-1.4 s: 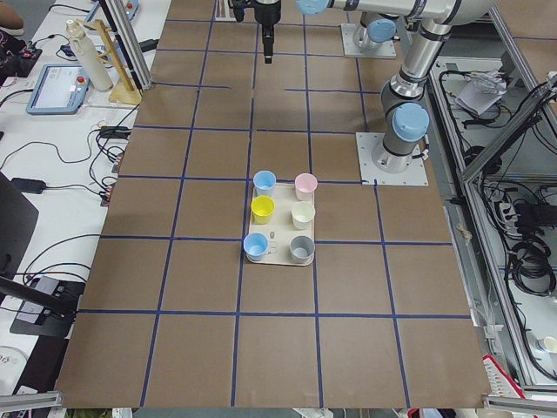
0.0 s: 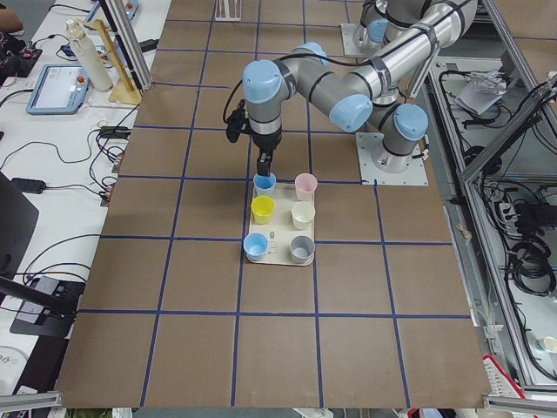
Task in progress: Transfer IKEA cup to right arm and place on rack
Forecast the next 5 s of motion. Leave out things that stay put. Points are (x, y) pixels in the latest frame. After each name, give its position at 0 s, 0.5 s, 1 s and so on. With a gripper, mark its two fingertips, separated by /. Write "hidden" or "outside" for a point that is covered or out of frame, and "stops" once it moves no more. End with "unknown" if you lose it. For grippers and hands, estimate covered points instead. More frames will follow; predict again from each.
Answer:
grey plastic cup: (302, 249) (302, 249) (302, 249) (302, 249) (302, 249) (302, 249) (302, 248) (298, 223) (284, 167) hidden hidden
robot's left gripper: (267, 173)/(272, 148) (283, 232)/(291, 205) (294, 265)/(301, 237) (297, 272)/(305, 245) (298, 272)/(305, 246) (300, 267)/(304, 252) (302, 258)/(303, 258) (302, 250)/(302, 249) (282, 187)/(283, 187) (274, 102)/(274, 101) (275, 47)/(275, 46)

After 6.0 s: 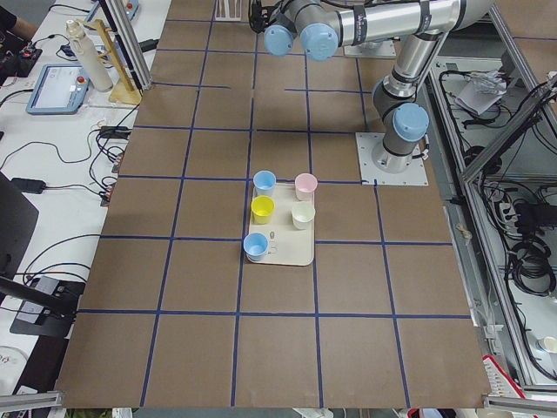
robot's left gripper: outside outside (290, 0)/outside outside outside outside outside outside (288, 4)/outside (287, 15)/outside (284, 24)/outside

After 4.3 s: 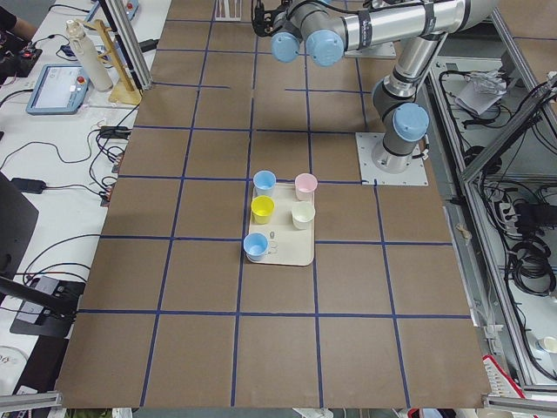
robot's left gripper: (287, 12)/outside (286, 17)/outside (278, 40)/(274, 12) (266, 68)/(267, 44) (258, 64)/(263, 47) (253, 66)/(255, 48) (260, 71)/(260, 53) stops

